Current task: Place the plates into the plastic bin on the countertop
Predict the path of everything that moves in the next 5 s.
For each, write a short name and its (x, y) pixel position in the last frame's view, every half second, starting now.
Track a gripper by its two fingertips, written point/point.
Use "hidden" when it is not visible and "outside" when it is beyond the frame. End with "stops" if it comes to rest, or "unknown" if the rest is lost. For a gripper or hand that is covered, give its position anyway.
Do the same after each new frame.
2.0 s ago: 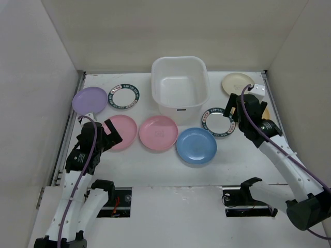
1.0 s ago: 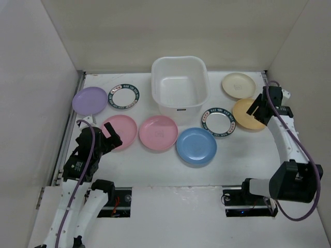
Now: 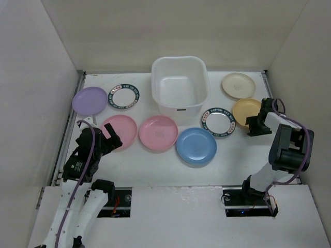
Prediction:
yellow plate: (250, 114) (242, 100) (234, 75) (200, 56) (185, 71) (179, 78) (179, 88) (179, 91) stops
cream plate: (238, 86) (237, 80) hidden (236, 79) stops
robot's left gripper: (100, 146)/(119, 137) (100, 146)/(119, 138) (103, 146)/(122, 138) (101, 146)/(120, 138) (97, 147)/(116, 137) (97, 147)/(116, 137) (96, 148)/(115, 139) (97, 148)/(116, 139) (101, 145)/(119, 135) (104, 140)/(120, 128) (100, 138)/(115, 125)
robot's right gripper: (247, 126)/(249, 134) (249, 125)/(249, 125) (247, 101)/(247, 101) (206, 65)/(206, 65) (198, 82)/(198, 82) (192, 89)/(192, 89) (191, 90)/(195, 92) (190, 72)/(201, 77) (239, 94)/(247, 103) (246, 89)/(250, 98) (242, 86)/(244, 91)

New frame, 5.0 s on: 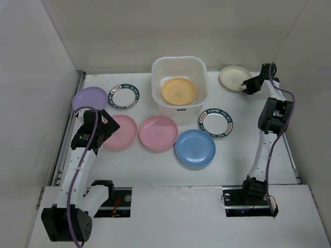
cream plate: (236, 79) (231, 73) (202, 42) (176, 73) (178, 84) (178, 88) stops
pink plate: (118, 132) (118, 132) (118, 132) (118, 132) (118, 132) (118, 132) (118, 132) (118, 132) (119, 130) (123, 111) (139, 82)
robot's left gripper: (100, 138)/(115, 125) (98, 138)/(113, 124) (94, 140)/(109, 126) (95, 142)/(109, 128) (94, 143)/(109, 129) (97, 145)/(112, 132) (108, 145)/(120, 132) (104, 146)/(114, 134) (106, 145)/(109, 139) (105, 136)/(106, 135) (129, 86)/(131, 85)
robot's right gripper: (242, 86)/(244, 91) (241, 92)/(241, 92) (211, 51)/(211, 51) (194, 79)/(194, 79) (194, 87)/(194, 87) (186, 83)/(195, 84) (205, 89)/(217, 90) (201, 106)/(212, 107) (203, 105)/(213, 106) (208, 103)/(217, 105) (208, 110)/(217, 112)

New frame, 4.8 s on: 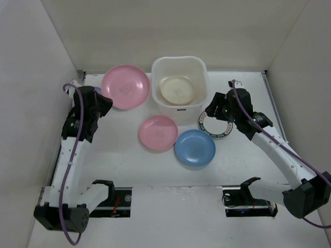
pink plate: (126, 87) (162, 75) (181, 81) (181, 88) (179, 90) stops
purple plate: (90, 101) (90, 101) (90, 101) (90, 101) (90, 101) (90, 101) (90, 101) (90, 100) (93, 76) (140, 51) (172, 66)
robot's left gripper: (110, 101)/(111, 100) (151, 81)/(152, 80) (169, 81)/(171, 80) (163, 81)/(170, 81) (134, 64)/(152, 60) (93, 131)/(100, 117) (93, 127)/(94, 113) (93, 114)/(92, 111) (94, 102)/(94, 101) (129, 62)/(130, 61) (163, 76)/(165, 75)
robot's right gripper: (206, 109)/(216, 111) (212, 111)/(222, 113) (225, 118)/(235, 121) (226, 121)/(235, 125) (224, 121)/(233, 125) (217, 119)/(226, 122) (217, 119)/(225, 122) (219, 118)/(228, 121) (220, 117)/(229, 121) (223, 115)/(232, 118) (226, 119)/(235, 123)

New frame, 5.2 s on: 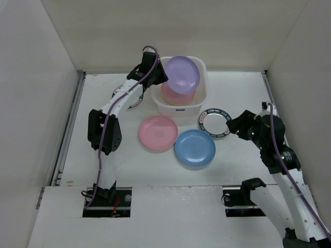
purple plate: (182, 75) (182, 86) (177, 89) stops
white plate with green rim: (216, 123) (216, 123) (216, 123) (216, 123) (216, 123) (219, 122) (233, 107) (223, 88) (183, 78) (179, 80) (178, 85)
robot's left gripper: (166, 79)/(168, 78) (166, 86)/(169, 86) (157, 75)/(175, 74) (136, 73)/(156, 69) (124, 105)/(143, 99) (117, 105)/(136, 99) (115, 105)/(134, 98) (112, 113)/(130, 105) (115, 128)/(132, 118) (122, 137)/(138, 127) (127, 137)/(142, 127)
robot's right gripper: (228, 121)/(236, 125) (231, 125)/(240, 129) (231, 125)/(240, 131) (226, 131)/(233, 138) (222, 133)/(226, 140) (223, 134)/(223, 134) (244, 126)/(244, 126) (229, 82)/(229, 82) (195, 82)/(195, 82) (187, 85)/(188, 85) (182, 81)/(192, 85)

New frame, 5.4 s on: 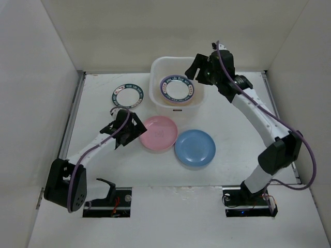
pink plate: (158, 133) (151, 127) (140, 119) (142, 79) (166, 75) (177, 83) (176, 87) stops
blue plate: (195, 148) (195, 148) (195, 148) (195, 148) (195, 148) (195, 148) (195, 148) (195, 148) (186, 151) (166, 119) (167, 87)
robot's left gripper: (132, 138)/(145, 130) (141, 140)/(144, 138) (126, 129)/(127, 128) (112, 85)/(113, 84) (153, 80)/(154, 80) (161, 81)/(163, 81) (157, 82)/(174, 80) (133, 58)/(154, 52) (115, 107)/(132, 98) (100, 128)/(114, 114) (102, 131)/(115, 117)
robot's right gripper: (187, 72)/(199, 76) (196, 89)/(208, 92) (197, 91)/(208, 95) (206, 103)/(217, 107) (217, 128)/(228, 133) (220, 143)/(231, 149) (214, 153)/(225, 158) (206, 155)/(216, 159) (204, 155)/(204, 155) (187, 120)/(187, 120) (187, 79)/(187, 79)

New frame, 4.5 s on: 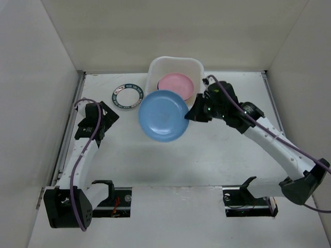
blue plate: (164, 116) (168, 84) (173, 80) (175, 84) (176, 87) stops
white plate with green rim: (128, 96) (128, 96) (128, 96) (128, 96) (128, 96) (128, 96) (128, 89) (122, 76) (173, 71) (177, 81) (180, 84)
robot's left gripper: (100, 129)/(114, 115) (102, 131)/(115, 117) (101, 134)/(113, 120) (102, 134)/(113, 120) (108, 129)/(117, 114) (116, 112)/(119, 99) (123, 103)/(123, 102) (107, 90)/(107, 89) (158, 73)/(159, 73) (165, 80)/(166, 80) (167, 83)/(172, 82)
robot's right gripper: (186, 115)/(186, 115) (187, 80)/(187, 80) (192, 79)/(192, 79) (190, 83)/(195, 83) (188, 67)/(202, 68) (198, 87)/(212, 87) (208, 93)/(222, 95) (210, 101)/(224, 103) (218, 109)/(232, 112) (225, 114)/(238, 117) (228, 117)/(241, 121)

